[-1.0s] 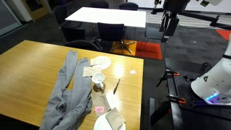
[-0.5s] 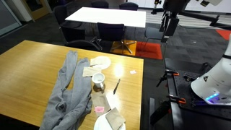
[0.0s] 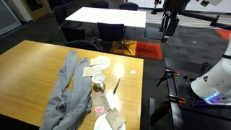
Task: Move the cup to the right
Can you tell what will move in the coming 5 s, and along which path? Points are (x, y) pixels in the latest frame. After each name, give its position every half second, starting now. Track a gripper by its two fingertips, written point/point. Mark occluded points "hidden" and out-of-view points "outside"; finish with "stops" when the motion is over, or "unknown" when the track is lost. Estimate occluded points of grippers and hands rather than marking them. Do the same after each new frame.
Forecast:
gripper: (160, 32)/(162, 42) (156, 30)/(157, 40) (141, 34)/(136, 43) (127, 43)/(118, 51) (118, 52)/(108, 58) (112, 58)/(103, 65) (110, 62)/(101, 68) (109, 67)/(100, 73) (108, 69)/(100, 76) (108, 70)/(100, 76) (107, 72)/(99, 78)

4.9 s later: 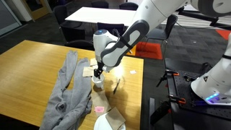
white mug: (98, 80) (98, 80) (97, 81) (96, 81) (101, 79) (108, 75) (111, 71) (114, 67) (116, 65) stops
gripper: (108, 72)/(99, 78) (105, 74)/(98, 79) (102, 77)/(100, 78) (101, 77)/(100, 78) (106, 75)/(105, 76) (113, 73)/(112, 73) (117, 69)/(116, 70) (120, 66)/(119, 66) (122, 64)/(121, 64) (126, 63)/(121, 63) (129, 61)/(120, 61)

